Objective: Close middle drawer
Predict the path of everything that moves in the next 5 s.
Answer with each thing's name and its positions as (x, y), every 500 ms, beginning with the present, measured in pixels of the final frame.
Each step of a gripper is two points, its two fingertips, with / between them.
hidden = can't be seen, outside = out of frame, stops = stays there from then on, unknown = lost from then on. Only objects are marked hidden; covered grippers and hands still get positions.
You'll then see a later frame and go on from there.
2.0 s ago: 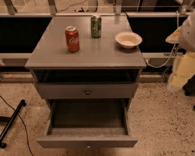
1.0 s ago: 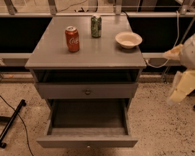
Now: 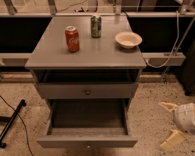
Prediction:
grey drawer with metal knob: (88, 122) (88, 122) (88, 122) (88, 122) (88, 122) (88, 122) (88, 122) (88, 122) (88, 122) (88, 120) (88, 119)
robot gripper: (159, 104)/(159, 149) (158, 105)/(158, 149) (154, 109)/(153, 151) (144, 119)/(145, 155) (140, 123)/(142, 155) (137, 129)/(139, 155) (130, 141)/(131, 153) (125, 146)/(125, 148) (120, 147)/(120, 148) (117, 144)/(117, 146) (114, 141)/(114, 143)

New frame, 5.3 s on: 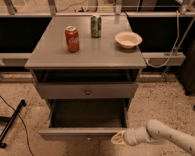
grey drawer with metal knob: (88, 117) (88, 113) (88, 112) (88, 112) (88, 112) (88, 112) (88, 111) (89, 108) stops
robot gripper: (112, 139)/(112, 141) (106, 132)/(107, 134) (107, 130)/(107, 132) (112, 136)/(112, 138) (113, 140)/(113, 142) (109, 137)/(109, 139) (105, 131)/(105, 133) (105, 128)/(105, 130) (108, 132)/(109, 133) (109, 135)/(110, 137) (110, 139)/(111, 141)

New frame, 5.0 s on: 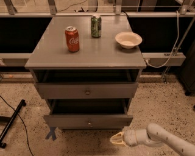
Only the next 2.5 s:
grey drawer with metal knob: (89, 108) (89, 108) (89, 107) (89, 106) (89, 104) (89, 103)
robot gripper: (110, 139)/(111, 141) (104, 135)/(105, 136) (98, 130)/(99, 132) (95, 125)/(95, 127) (95, 121)/(96, 123) (95, 118)/(96, 120)

